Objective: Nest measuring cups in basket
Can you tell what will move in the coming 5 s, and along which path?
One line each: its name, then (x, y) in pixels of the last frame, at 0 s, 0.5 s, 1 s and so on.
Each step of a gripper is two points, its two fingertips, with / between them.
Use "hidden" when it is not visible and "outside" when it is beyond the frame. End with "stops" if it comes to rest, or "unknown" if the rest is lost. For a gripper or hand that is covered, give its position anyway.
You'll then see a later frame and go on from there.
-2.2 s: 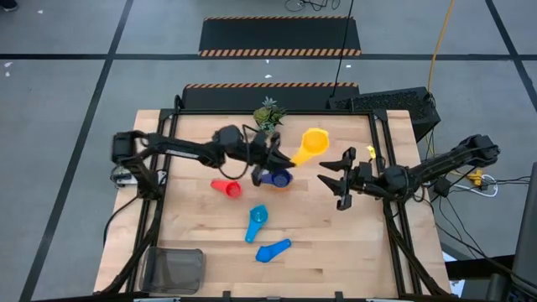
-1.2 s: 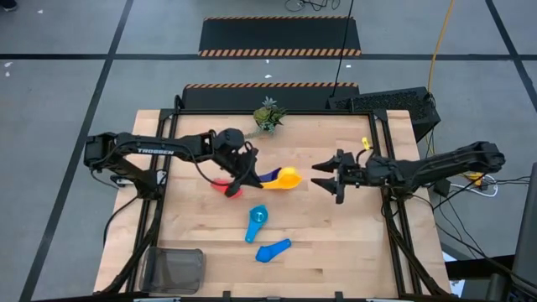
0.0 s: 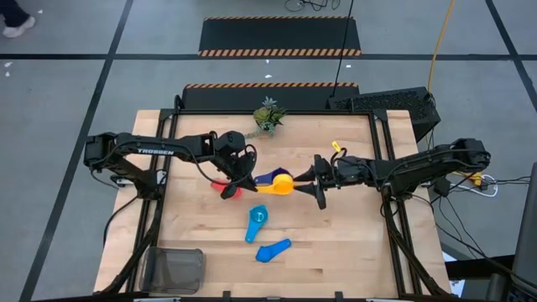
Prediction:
yellow measuring cup: (278, 185) (278, 183) (278, 180) (278, 176) (277, 175) (277, 175) (277, 175) (276, 175) (275, 176) (275, 180) (276, 183)
robot's left gripper: (257, 190)/(257, 190) (257, 190)/(257, 190) (262, 184)/(260, 188) (261, 164)/(260, 175) (258, 157)/(258, 170) (257, 179)/(254, 189) (248, 172)/(247, 179) (247, 177)/(243, 181) (252, 179)/(248, 180) (254, 181)/(250, 181) (255, 183)/(253, 183)
robot's right gripper: (293, 188)/(293, 182) (293, 185)/(293, 184) (292, 180)/(292, 180) (292, 179)/(292, 179) (292, 177)/(292, 177) (293, 179)/(293, 179) (293, 178)/(293, 178) (293, 170)/(293, 170) (292, 174)/(292, 174) (292, 179)/(292, 179) (292, 181)/(292, 181)

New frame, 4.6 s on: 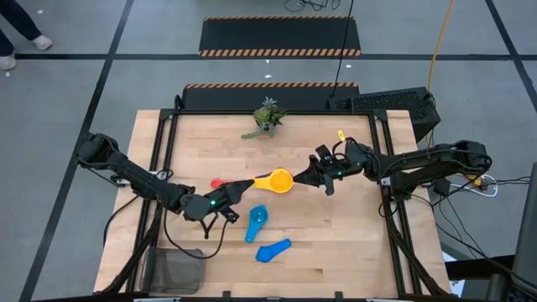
robot's left gripper: (254, 181)/(251, 181) (255, 185)/(254, 185) (256, 188)/(256, 188) (256, 187)/(256, 187) (253, 183)/(252, 183) (250, 183)/(250, 183) (254, 177)/(254, 177) (255, 175)/(255, 175) (255, 176)/(255, 177) (260, 173)/(260, 173) (263, 172)/(263, 174)
robot's right gripper: (292, 181)/(292, 181) (292, 182)/(292, 182) (292, 180)/(292, 180) (291, 177)/(291, 175) (298, 170)/(297, 161) (310, 171)/(308, 160) (314, 179)/(309, 167) (323, 178)/(316, 167) stops

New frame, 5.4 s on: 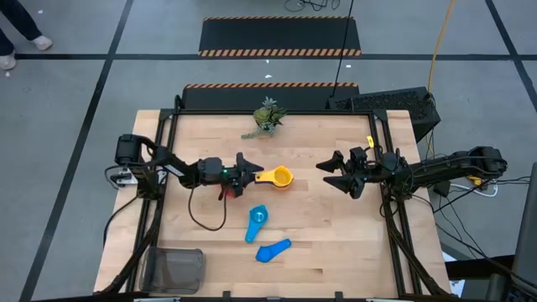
robot's left gripper: (264, 170)/(262, 177) (263, 172)/(261, 181) (255, 169)/(253, 179) (252, 167)/(253, 178) (253, 161)/(256, 172) (250, 167)/(252, 179) (254, 169)/(258, 181) (260, 165)/(265, 183) (260, 168)/(264, 183) stops

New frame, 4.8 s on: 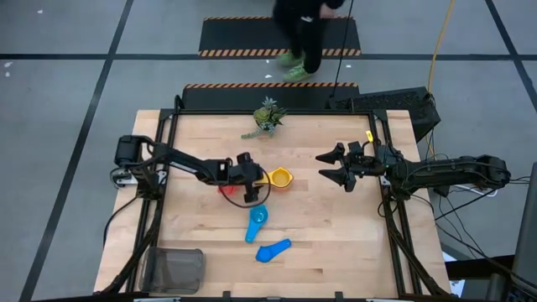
robot's left gripper: (260, 169)/(262, 185) (262, 175)/(263, 183) (260, 171)/(262, 187) (250, 183)/(251, 200) (243, 219)/(241, 233) (253, 241)/(249, 255) (255, 241)/(249, 253) (252, 229)/(248, 241) (254, 233)/(250, 245) (257, 230)/(254, 241) (255, 229)/(250, 241)
robot's right gripper: (319, 170)/(315, 158) (319, 170)/(315, 158) (318, 171)/(315, 158) (317, 173)/(315, 161) (316, 176)/(314, 165) (316, 184)/(315, 173) (318, 189)/(315, 178) stops

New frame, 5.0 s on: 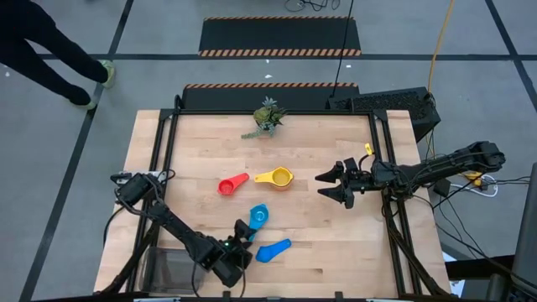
teal measuring cup: (258, 221) (258, 221) (258, 220) (259, 218) (260, 217) (261, 217) (260, 217) (259, 218) (256, 216) (255, 209) (268, 220)
robot's left gripper: (255, 229)/(250, 241) (251, 229)/(246, 241) (251, 224)/(247, 236) (251, 222)/(249, 233) (255, 227)/(252, 236) (256, 226)/(254, 236) (237, 219)/(238, 228) (237, 221)/(238, 229) (236, 223)/(237, 231) (240, 228)/(240, 236) (248, 224)/(248, 231)
robot's right gripper: (317, 191)/(315, 179) (317, 191)/(315, 179) (317, 191)/(315, 179) (317, 191)/(315, 179) (316, 191)/(315, 179) (285, 219)/(286, 201) (271, 222)/(266, 211) (270, 216)/(265, 210) (265, 215)/(265, 215) (265, 213)/(265, 213) (280, 225)/(280, 225)

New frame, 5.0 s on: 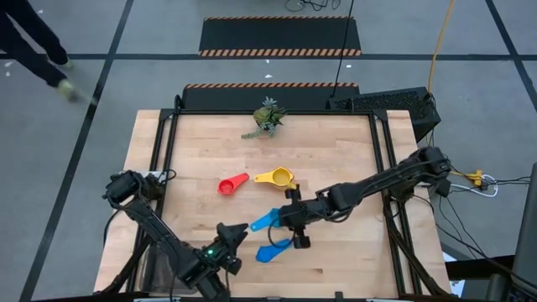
teal measuring cup: (268, 220) (268, 223) (269, 226) (269, 225) (269, 224) (270, 224) (268, 218) (281, 213) (292, 207) (285, 192) (278, 177)
robot's left gripper: (248, 224)/(248, 231) (253, 223)/(252, 230) (259, 226)/(258, 232) (258, 222)/(259, 227) (258, 223)/(258, 226) (258, 226)/(258, 226) (255, 221)/(255, 222) (261, 203)/(261, 204) (292, 209)/(291, 209) (276, 187)/(276, 187) (262, 171)/(262, 172)
robot's right gripper: (280, 225)/(280, 225) (279, 228)/(279, 228) (280, 230)/(280, 230) (281, 228)/(281, 228) (281, 229)/(281, 229) (282, 229)/(282, 229) (284, 232)/(283, 227) (297, 219)/(297, 207) (311, 210)/(311, 197) stops

